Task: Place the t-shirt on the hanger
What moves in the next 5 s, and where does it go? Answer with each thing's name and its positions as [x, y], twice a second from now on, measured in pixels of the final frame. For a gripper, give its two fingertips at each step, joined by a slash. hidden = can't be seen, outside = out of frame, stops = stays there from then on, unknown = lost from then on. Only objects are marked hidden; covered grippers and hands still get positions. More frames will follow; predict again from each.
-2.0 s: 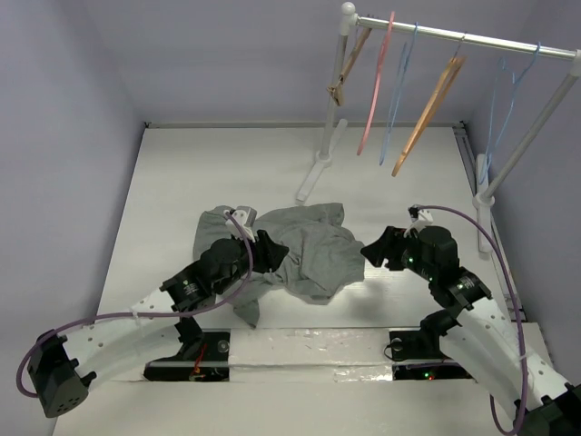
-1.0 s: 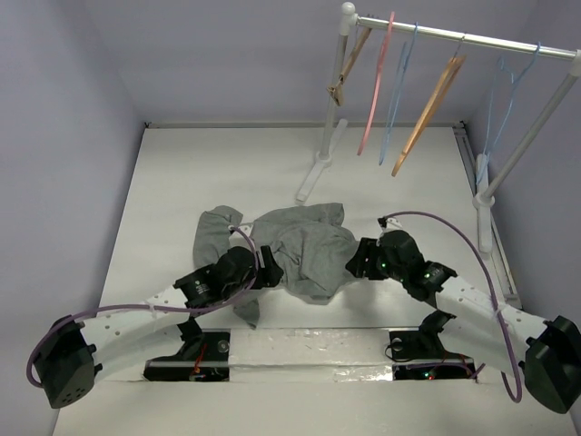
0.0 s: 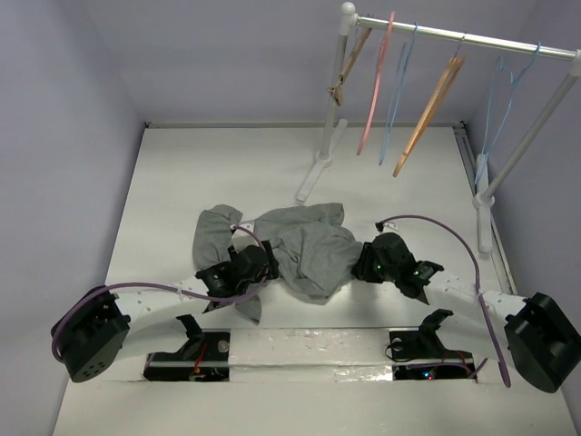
gray t-shirt: [276, 254] [262, 241] [249, 227] [263, 250] [266, 249] [266, 248] [266, 248] [266, 248] [266, 247] [266, 244] [266, 239]
robot's left gripper: [257, 264]/[274, 262] [259, 236]/[261, 236] [202, 192]/[203, 191] [229, 198]/[251, 193] [291, 249]/[300, 251] [320, 272]/[337, 278] [323, 240]/[341, 244] [333, 237]/[335, 237] [330, 239]/[332, 239] [318, 230]/[319, 230] [320, 247]/[332, 251]
robot's right gripper: [352, 270]/[357, 271] [346, 243]/[346, 243] [336, 184]/[336, 184] [344, 201]/[344, 201] [350, 218]/[350, 218] [352, 214]/[352, 214] [354, 216]/[354, 216] [355, 217]/[355, 217] [352, 215]/[352, 215] [333, 186]/[333, 186] [325, 169]/[325, 169]

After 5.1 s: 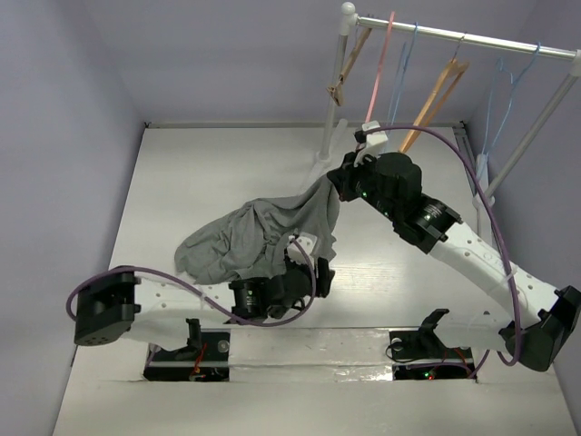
gray t-shirt: [266, 238] [266, 237] [266, 236] [265, 236] [264, 236] [256, 239] [244, 245] [251, 247] [263, 247] stops
robot's left gripper: [315, 261]/[332, 268] [310, 266]/[329, 273] [307, 256]/[309, 257] [304, 251]/[319, 256] [308, 252]/[310, 253] [248, 229]/[250, 229] [252, 236]/[253, 236] [301, 272]/[302, 272] [324, 253]/[336, 258] [331, 238]/[348, 244] [338, 228]/[345, 231]
robot's right gripper: [328, 171]/[328, 171] [337, 172]/[337, 172] [339, 175]/[339, 175] [335, 175]/[335, 175] [335, 174]/[335, 174] [256, 137]/[256, 137] [308, 171]/[308, 171] [361, 202]/[361, 202] [361, 209]/[361, 209] [355, 213]/[355, 213] [354, 213]/[354, 213]

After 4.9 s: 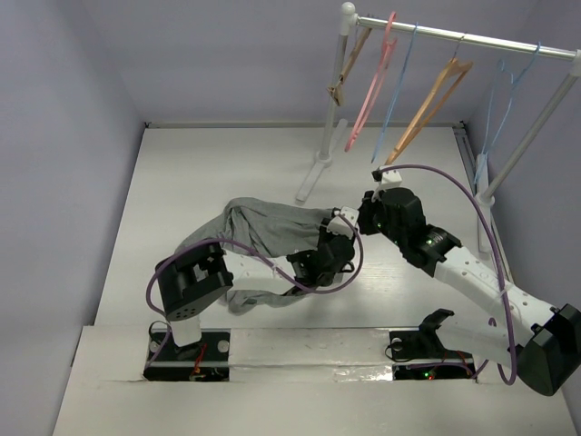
blue wire hanger: [500, 113] [500, 113] [501, 113] [501, 114] [501, 114] [501, 114] [500, 111] [495, 115] [482, 146] [402, 232] [376, 264]
robot's left gripper: [336, 229]/[346, 232] [340, 227]/[342, 228] [334, 219]/[336, 220] [341, 224]/[343, 225] [342, 223]/[344, 224] [347, 223]/[348, 224] [348, 223]/[349, 223] [348, 223]/[349, 223] [339, 217]/[340, 217] [332, 194]/[333, 194] [329, 179]/[331, 179]
robot's right gripper: [354, 213]/[354, 213] [354, 213]/[354, 213] [353, 220]/[372, 215] [421, 129]/[421, 129] [492, 89]/[518, 97] [504, 102]/[520, 109] [502, 111]/[502, 111] [508, 106]/[508, 106] [479, 152]/[479, 152] [402, 240]/[402, 240] [382, 265]/[382, 265]

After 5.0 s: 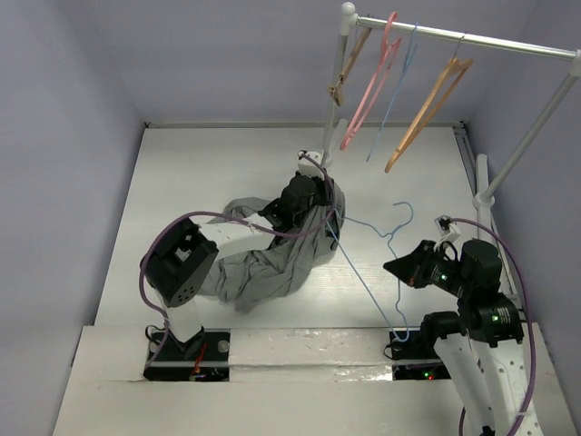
gray t-shirt: [267, 247] [266, 248] [264, 248] [260, 245] [258, 243] [256, 233] [258, 227] stops
blue wire hanger: [376, 264] [374, 258] [362, 253] [339, 246] [323, 240] [305, 210] [291, 190] [304, 200] [304, 200] [304, 198] [300, 193]
robot's left gripper: [329, 180]/[331, 180] [323, 187]/[325, 187] [326, 189]/[327, 189] [297, 180]/[298, 180] [297, 182]/[299, 182] [315, 204]/[317, 205] [283, 192]/[302, 197] [278, 163]/[297, 162] [289, 164]/[309, 160] [300, 169]/[314, 165] [301, 169]/[302, 168]
robot's right gripper: [383, 265]/[383, 265] [383, 259]/[383, 259] [367, 255]/[367, 255] [331, 254]/[331, 254] [327, 244]/[327, 244] [307, 215]/[307, 215] [302, 200]/[302, 200] [310, 208]/[310, 208] [310, 208]/[310, 208] [305, 208]/[305, 208] [298, 208]/[298, 208]

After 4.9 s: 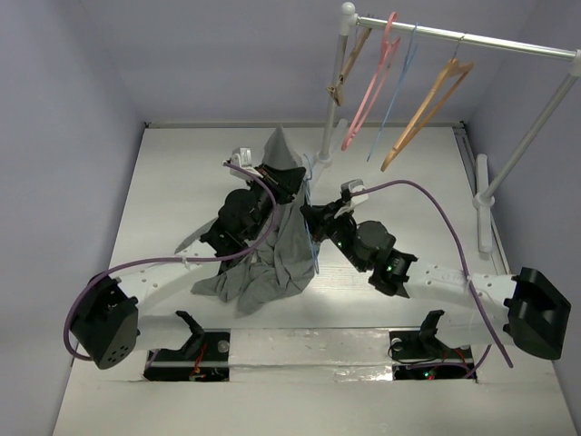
gray t-shirt: [261, 231] [260, 230] [256, 228] [256, 228] [256, 228] [256, 224] [257, 221] [255, 222] [249, 228] stops
blue wire hanger: [301, 194] [290, 187] [280, 189] [280, 189] [280, 190] [281, 181] [280, 175] [279, 179] [268, 189] [268, 191] [263, 192]
robot's left gripper: [301, 169]/[303, 168] [291, 171]/[292, 171] [281, 170]/[282, 169] [280, 171]/[282, 170] [281, 170]/[282, 169] [281, 159]/[282, 158] [275, 146]/[276, 146] [280, 158]/[281, 158] [269, 172]/[270, 171] [269, 177]/[270, 177] [264, 175]/[265, 175]
robot's right gripper: [299, 207]/[299, 207] [297, 215]/[304, 211] [312, 239]/[324, 234] [301, 257]/[311, 250] [303, 252]/[304, 252] [305, 255]/[305, 255] [309, 272]/[309, 272] [310, 271]/[315, 267] [305, 269]/[314, 262] [294, 265]/[300, 259] [293, 256]/[293, 256]

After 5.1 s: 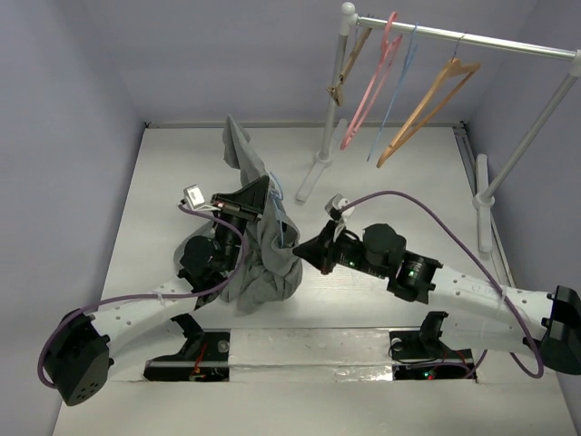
gray t-shirt: [247, 228] [246, 228] [243, 213] [235, 189] [254, 217] [259, 231] [260, 238] stops
blue wire hanger: [262, 193] [269, 194] [259, 177] [209, 156] [244, 191] [251, 208] [254, 218] stops
robot's left gripper: [265, 176]/[265, 175] [274, 182]/[274, 182] [267, 152]/[268, 152] [229, 153]/[229, 152] [256, 179]/[257, 178] [259, 186]/[260, 186] [265, 200]/[265, 199] stops
robot's right gripper: [292, 251]/[292, 251] [285, 231]/[285, 231] [274, 182]/[274, 182] [275, 198]/[275, 198] [281, 222]/[281, 222] [274, 218]/[274, 218] [278, 224]/[278, 224] [288, 206]/[288, 206] [281, 218]/[288, 213] [292, 233]/[303, 222] [287, 249]/[294, 241]

